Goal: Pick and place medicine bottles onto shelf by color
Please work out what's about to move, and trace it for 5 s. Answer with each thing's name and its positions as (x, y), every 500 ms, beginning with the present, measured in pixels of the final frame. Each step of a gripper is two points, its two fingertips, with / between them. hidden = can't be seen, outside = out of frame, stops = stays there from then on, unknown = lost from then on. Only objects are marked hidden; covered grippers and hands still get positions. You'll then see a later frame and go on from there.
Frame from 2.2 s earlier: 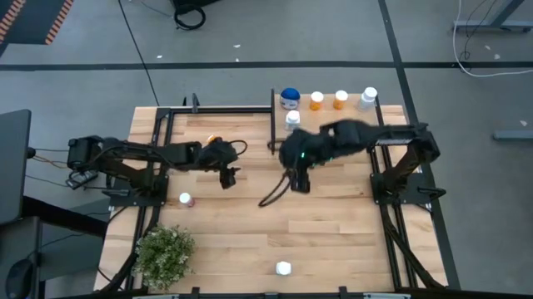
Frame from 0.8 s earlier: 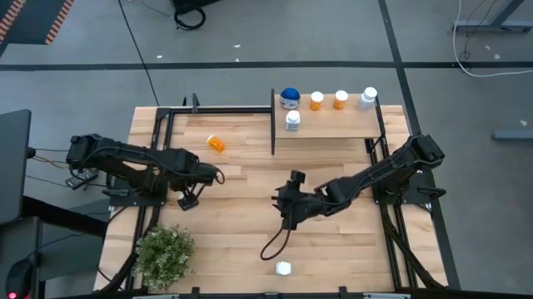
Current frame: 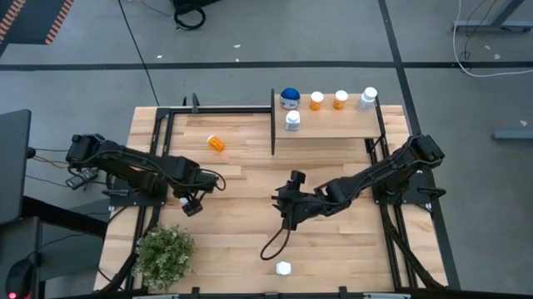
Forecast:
pink-labelled medicine bottle: (187, 200) (187, 200) hidden hidden hidden (269, 195) (288, 198) (299, 199) (310, 200) stops
robot's left gripper: (181, 192)/(190, 208) (183, 194)/(190, 206) (186, 199)/(190, 207) (202, 196)/(205, 204) (230, 189)/(230, 199) (265, 187)/(264, 196) (282, 188)/(280, 198) (278, 189)/(276, 198) (272, 189)/(270, 198) (271, 181)/(271, 190) (277, 184)/(277, 192)
robot's right gripper: (273, 204)/(276, 190) (273, 204)/(276, 190) (273, 204)/(276, 190) (275, 204)/(278, 190) (295, 202)/(300, 189) (315, 212)/(320, 199) (325, 223)/(329, 209) (326, 224)/(330, 210) (334, 220)/(339, 208) (324, 215)/(330, 199) (316, 205)/(321, 188)

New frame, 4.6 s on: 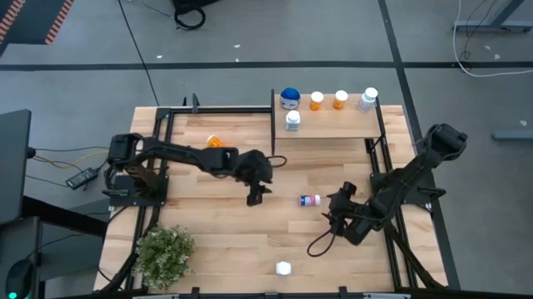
pink-labelled medicine bottle: (310, 200) (310, 200) (310, 200) (310, 200) (310, 200) (309, 199) (319, 192) (342, 196) (346, 203) (340, 203) (336, 203)
robot's left gripper: (271, 183)/(271, 191) (278, 185)/(279, 193) (286, 181)/(286, 190) (286, 181)/(286, 190) (286, 181)/(286, 190) (285, 182)/(285, 190) (284, 181)/(284, 190) (282, 182)/(282, 191) (276, 185)/(276, 194) (268, 187)/(268, 195) (268, 187)/(268, 195)
robot's right gripper: (322, 213)/(327, 196) (315, 205)/(319, 189) (317, 208)/(319, 192) (316, 205)/(318, 190) (314, 205)/(315, 192) (315, 205)/(316, 196) (325, 194)/(325, 184) (350, 203)/(350, 194) (348, 209)/(350, 201) (340, 207)/(344, 199) (336, 208)/(340, 199)

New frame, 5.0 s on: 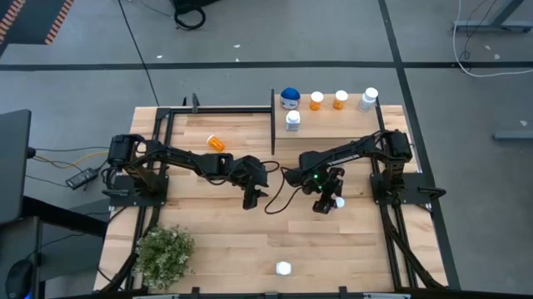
pink-labelled medicine bottle: (336, 203) (334, 203) (333, 203) hidden hidden hidden hidden hidden hidden hidden (316, 123)
robot's right gripper: (336, 208)/(340, 199) (333, 208)/(338, 196) (324, 198)/(329, 185) (329, 208)/(336, 196) (332, 209)/(341, 195) (330, 210)/(338, 197) (332, 206)/(336, 199) (320, 168)/(326, 160) (315, 133)/(321, 126) (313, 123)/(319, 115) (314, 124)/(320, 117)

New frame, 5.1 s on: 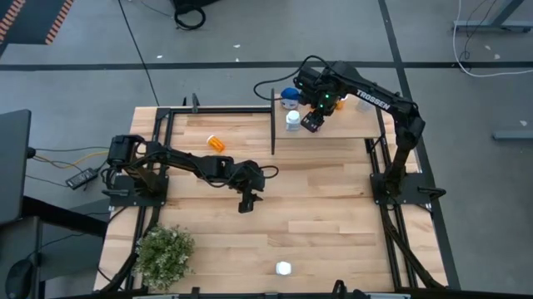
robot's left gripper: (263, 191)/(262, 200) (263, 192)/(262, 200) (263, 192)/(262, 200) (260, 188)/(260, 197) (259, 187)/(259, 195) (264, 217)/(262, 226) (261, 225)/(259, 234) stops
robot's right gripper: (314, 124)/(320, 117) (313, 125)/(320, 117) (312, 121)/(320, 112) (305, 138)/(314, 127) (303, 200)/(309, 184) (290, 243)/(296, 227) (287, 275)/(291, 257) (287, 281)/(288, 261) (281, 277)/(282, 257) (283, 278)/(284, 259) (287, 269)/(287, 258)

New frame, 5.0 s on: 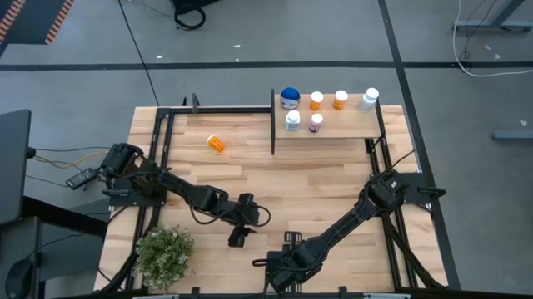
robot's left gripper: (258, 223)/(256, 232) (253, 228)/(251, 237) (250, 230)/(248, 239) (249, 230)/(247, 240) (253, 230)/(251, 240) (253, 230)/(251, 240) (252, 231)/(250, 241) (251, 232)/(250, 242) (253, 228)/(251, 238) (254, 219)/(254, 229) (256, 215)/(256, 225)
robot's right gripper: (287, 269)/(287, 258) (296, 235)/(297, 224) (307, 176)/(314, 168) (340, 144)/(348, 139) (343, 126)/(351, 121) (337, 122)/(346, 118) (337, 120)/(347, 116) (336, 119)/(348, 114) (337, 120)/(349, 114) (315, 176)/(323, 166) (297, 202)/(304, 191)

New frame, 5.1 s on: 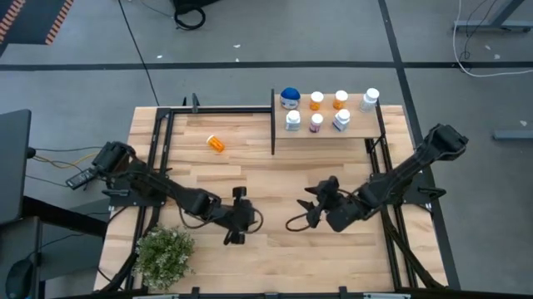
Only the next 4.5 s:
robot's left gripper: (258, 210)/(257, 220) (246, 167)/(248, 180) (213, 138)/(223, 148) (208, 132)/(221, 133) (211, 143)/(224, 142) (210, 144)/(223, 141) (208, 148)/(221, 146) (202, 150)/(216, 149) (204, 134)/(218, 134) (204, 137)/(218, 138)
robot's right gripper: (297, 200)/(304, 189) (298, 187)/(306, 176) (293, 173)/(302, 162) (283, 187)/(287, 173) (287, 214)/(285, 199) (297, 228)/(291, 214) (302, 234)/(294, 221) stops

